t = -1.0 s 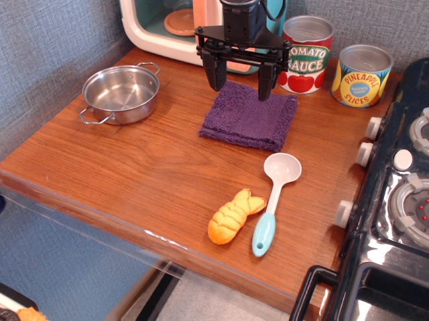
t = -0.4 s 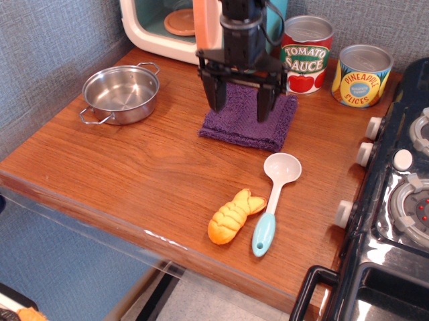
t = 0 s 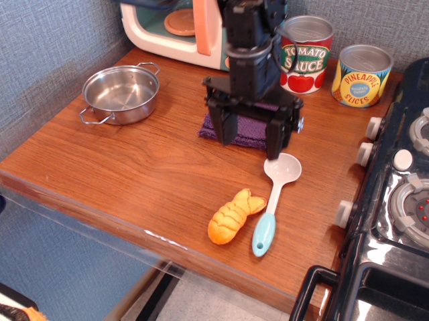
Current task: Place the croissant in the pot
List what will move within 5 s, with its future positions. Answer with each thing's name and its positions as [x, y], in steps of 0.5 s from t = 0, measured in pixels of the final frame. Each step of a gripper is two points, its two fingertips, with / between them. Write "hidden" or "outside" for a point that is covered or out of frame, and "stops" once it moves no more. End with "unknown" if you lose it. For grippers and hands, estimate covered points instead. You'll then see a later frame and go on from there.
orange toy croissant: [233, 216] [233, 216] [235, 213] [234, 207] [229, 200] [224, 194] [197, 120] [175, 72] [156, 66] [131, 69] [122, 82]
black robot gripper: [226, 144]/[273, 159] [180, 182]/[225, 211] [180, 204]/[223, 233] [183, 217]/[226, 244] [191, 214]/[227, 235] [201, 207]/[229, 220] [182, 133]/[209, 139] [163, 86]/[190, 88] [143, 80]/[170, 82] [120, 84]/[147, 83] [109, 85]/[144, 84]

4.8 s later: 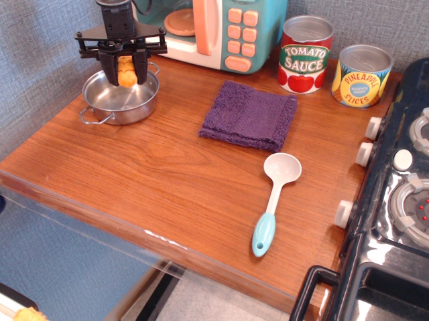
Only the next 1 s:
orange toy croissant: [126, 70] [120, 95] [128, 97]
black robot gripper: [115, 85]/[141, 84] [109, 87]/[153, 87] [139, 96]/[183, 98]

